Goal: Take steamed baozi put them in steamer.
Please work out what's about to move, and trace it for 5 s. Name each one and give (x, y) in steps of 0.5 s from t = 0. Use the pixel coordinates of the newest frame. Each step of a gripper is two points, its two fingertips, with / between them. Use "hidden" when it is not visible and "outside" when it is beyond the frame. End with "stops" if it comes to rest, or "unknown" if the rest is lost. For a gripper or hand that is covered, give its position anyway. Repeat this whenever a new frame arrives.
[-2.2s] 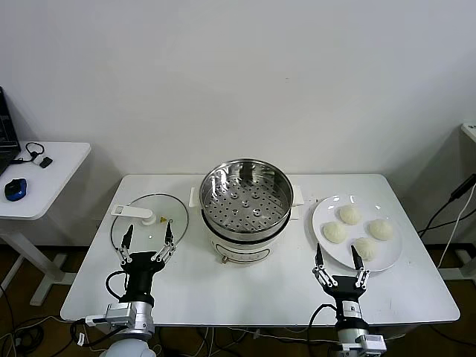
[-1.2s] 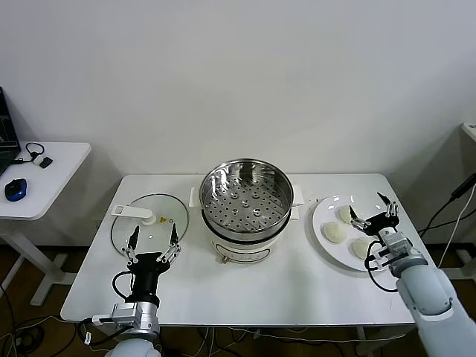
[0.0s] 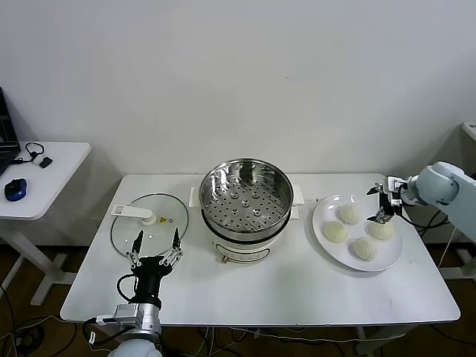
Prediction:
white baozi: (350, 214) (350, 214) (350, 214) (350, 214) (350, 214) (343, 200) (335, 182) (298, 174) (262, 174) (248, 180) (243, 181)
robot's left gripper: (143, 227)/(177, 225) (141, 229)/(174, 227) (141, 231)/(175, 229) (140, 232)/(174, 230) (139, 231)/(173, 229) (138, 231)/(172, 228) (136, 230)/(170, 228) (139, 230)/(173, 228) (137, 231)/(171, 228) (134, 232)/(168, 228) (133, 232)/(168, 228)
robot's right gripper: (368, 196)/(367, 221) (354, 195)/(356, 218) (349, 199)/(353, 221) (349, 202)/(354, 224) (349, 205)/(354, 226) (349, 205)/(353, 221) (335, 177)/(342, 193) (291, 162)/(306, 176) (250, 173)/(268, 181) (240, 176)/(257, 183) (234, 176)/(254, 186)

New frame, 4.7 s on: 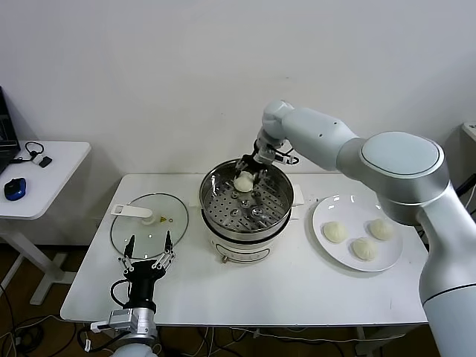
white baozi: (335, 231) (335, 231) (335, 231) (335, 231) (335, 231) (335, 231) (335, 231) (334, 231) (331, 221) (308, 196) (269, 183)
robot's right gripper: (236, 178)/(253, 185) (233, 174)/(256, 185) (257, 162)/(281, 176) (316, 179)/(336, 200) (355, 206)/(363, 231) (344, 220)/(349, 243) (335, 221)/(339, 244) (333, 225)/(337, 242) (331, 218)/(335, 233) (309, 187)/(314, 204) (264, 171)/(269, 189)

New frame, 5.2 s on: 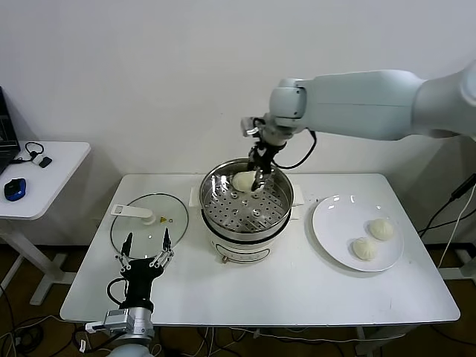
white baozi: (251, 181) (229, 195) (225, 200) stops
white baozi: (364, 248) (364, 248) (364, 248) (364, 248) (364, 248) (364, 248) (364, 248) (364, 248) (364, 248) (363, 246) (355, 232)
robot's right gripper: (248, 176)/(252, 193) (227, 189)/(231, 206) (223, 190)/(227, 210) (238, 175)/(245, 198) (296, 166)/(306, 190) (346, 193)/(357, 218) (359, 221)/(370, 246) (361, 233)/(372, 258) (361, 237)/(371, 261) (362, 240)/(371, 261) (354, 228)/(363, 246)

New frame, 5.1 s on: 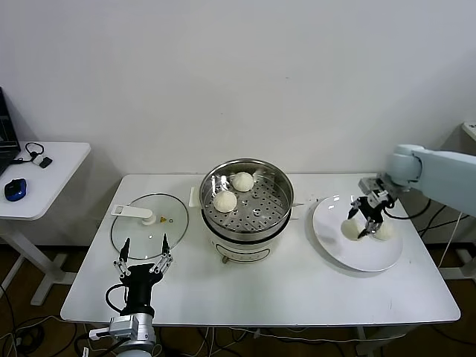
white baozi: (353, 229) (316, 188) (266, 189) (256, 207) (251, 219) stops
robot's right gripper: (348, 220)/(359, 239) (309, 180)/(325, 197) (257, 183)/(279, 195) (245, 205)/(269, 211) (239, 216)/(264, 221) (238, 210)/(267, 215) (278, 180)/(305, 194) (334, 181)/(354, 202) (364, 202)/(383, 224) (378, 214)/(396, 236) (378, 219)/(394, 242)

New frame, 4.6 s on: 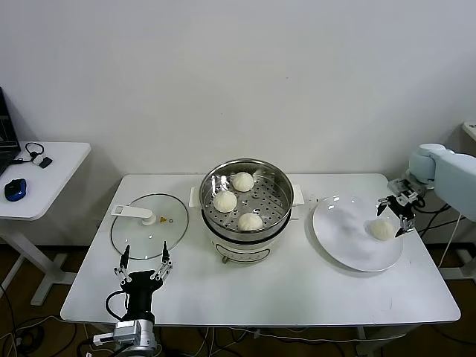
white baozi: (382, 229) (382, 229) (382, 229) (382, 229) (378, 218) (351, 189) (304, 171) (273, 175) (269, 191) (268, 196) (267, 198)
robot's left gripper: (129, 241)/(165, 238) (128, 242)/(164, 238) (128, 242)/(164, 238) (128, 242)/(164, 238) (128, 240)/(164, 237) (130, 237)/(166, 233) (131, 232)/(166, 228) (128, 231)/(164, 227) stops
robot's right gripper: (379, 216)/(396, 238) (377, 220)/(392, 242) (375, 219)/(389, 241) (377, 222)/(389, 240) (379, 217)/(389, 231) (349, 183)/(360, 198) (300, 159)/(308, 176) (268, 168)/(274, 185) (266, 185)/(271, 202) (268, 188)/(272, 206) (266, 178)/(272, 202)

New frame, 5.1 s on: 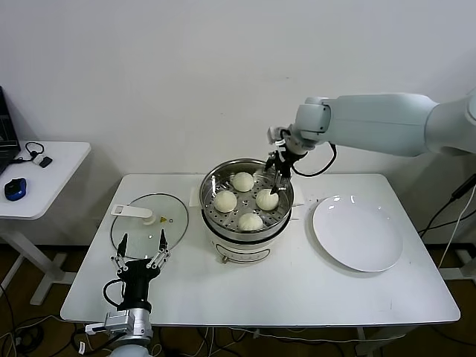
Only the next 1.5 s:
robot's right gripper: (268, 172)/(272, 196) (275, 142)/(267, 168) (297, 138)/(276, 158) (323, 157)/(294, 170)

